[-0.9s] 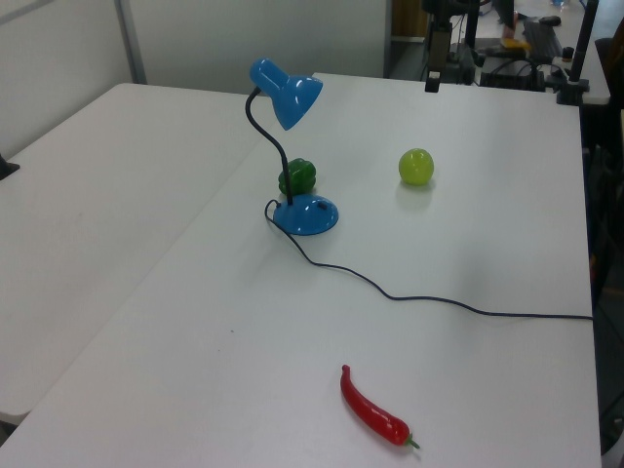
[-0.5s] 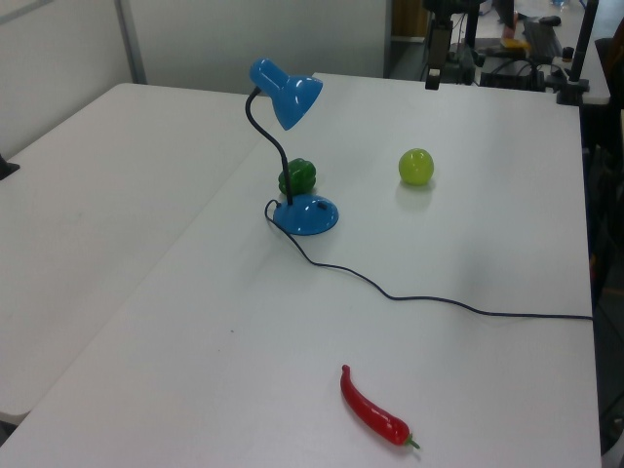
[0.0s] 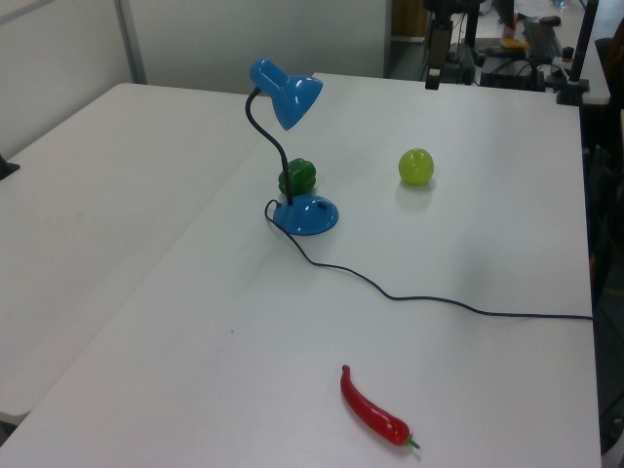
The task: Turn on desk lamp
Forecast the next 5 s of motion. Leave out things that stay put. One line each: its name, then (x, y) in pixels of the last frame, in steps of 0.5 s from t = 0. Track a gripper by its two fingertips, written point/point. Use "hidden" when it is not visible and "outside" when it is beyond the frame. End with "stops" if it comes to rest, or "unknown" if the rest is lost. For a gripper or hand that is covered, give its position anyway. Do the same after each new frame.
gripper: (434, 71)/(431, 88) (427, 71)/(425, 88) (421, 84)/(419, 90) (422, 94)/(422, 94) (422, 119)/(422, 119) (401, 151)/(401, 151) (376, 172)/(376, 172) (350, 181)/(350, 181) (335, 186)/(335, 186) (326, 192)/(326, 192) (322, 199)/(322, 199)

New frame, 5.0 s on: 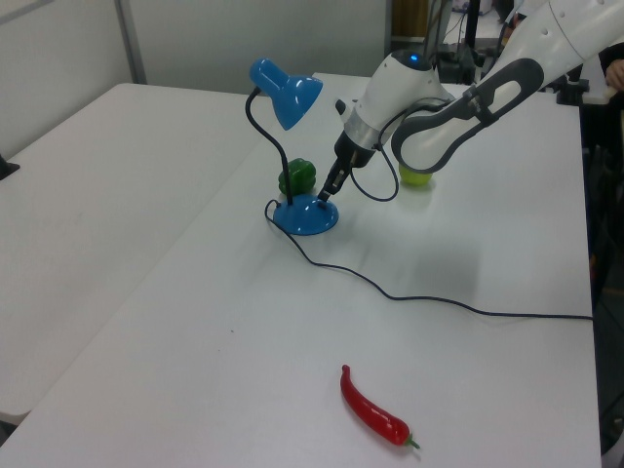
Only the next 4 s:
gripper: (322, 199)/(322, 199) (321, 201)/(321, 201) (319, 201)/(319, 202) (319, 202)/(318, 202) (316, 201)/(316, 202) (335, 191)/(335, 191) (395, 147)/(391, 160) (441, 87)/(430, 103) (435, 74)/(427, 88)

